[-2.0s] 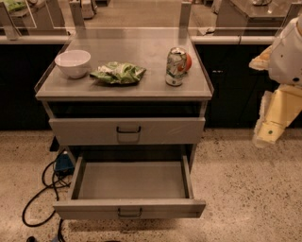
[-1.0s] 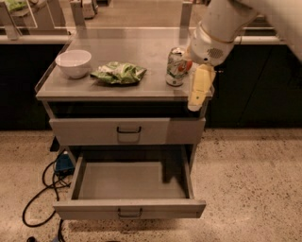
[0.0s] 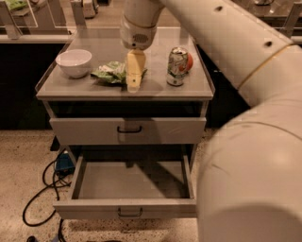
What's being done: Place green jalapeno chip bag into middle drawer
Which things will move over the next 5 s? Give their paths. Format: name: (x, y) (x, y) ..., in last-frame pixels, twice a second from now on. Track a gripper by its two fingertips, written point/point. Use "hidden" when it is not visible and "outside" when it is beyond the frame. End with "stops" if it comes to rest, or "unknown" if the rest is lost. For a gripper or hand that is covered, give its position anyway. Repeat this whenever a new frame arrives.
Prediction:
green jalapeno chip bag: (118, 74) (118, 74) (118, 74) (118, 74) (118, 74) (118, 74) (118, 73) (119, 73) (119, 72) (118, 70) (117, 63)
robot gripper: (133, 90)/(127, 51) (126, 88)/(120, 52) (125, 88)/(119, 53) (126, 85)/(119, 45) (115, 89)/(107, 52) (114, 87)/(107, 53) (112, 81)/(107, 60) (110, 74)/(107, 66) (110, 72)/(107, 66) (110, 68)/(107, 62) (112, 56)/(109, 49)

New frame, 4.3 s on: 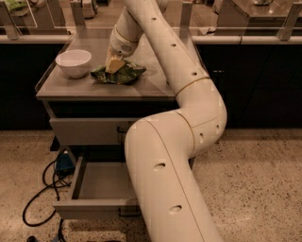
green jalapeno chip bag: (118, 72) (117, 66) (126, 56) (144, 55) (150, 65) (148, 82) (146, 118) (144, 136) (144, 140) (143, 146) (137, 160)
robot gripper: (109, 72)/(107, 66) (111, 60)/(109, 53) (122, 48)/(118, 40) (138, 45)/(135, 36) (144, 56)/(141, 46) (142, 72)/(140, 63) (141, 108)/(139, 100) (139, 128)/(139, 120) (140, 132)/(139, 125) (139, 139)/(138, 132) (134, 153)/(134, 147)

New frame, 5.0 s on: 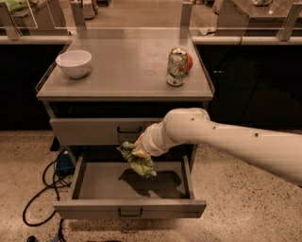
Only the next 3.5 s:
green jalapeno chip bag: (137, 160) (136, 165) (136, 170) (135, 174) (136, 177) (136, 177) (135, 180) (134, 182)
robot gripper: (134, 153)/(134, 147) (133, 159)/(133, 153) (133, 164)/(133, 159) (133, 169)/(133, 164) (134, 170)/(134, 165) (134, 171)/(134, 166) (133, 174)/(134, 164) (131, 177)/(135, 163)

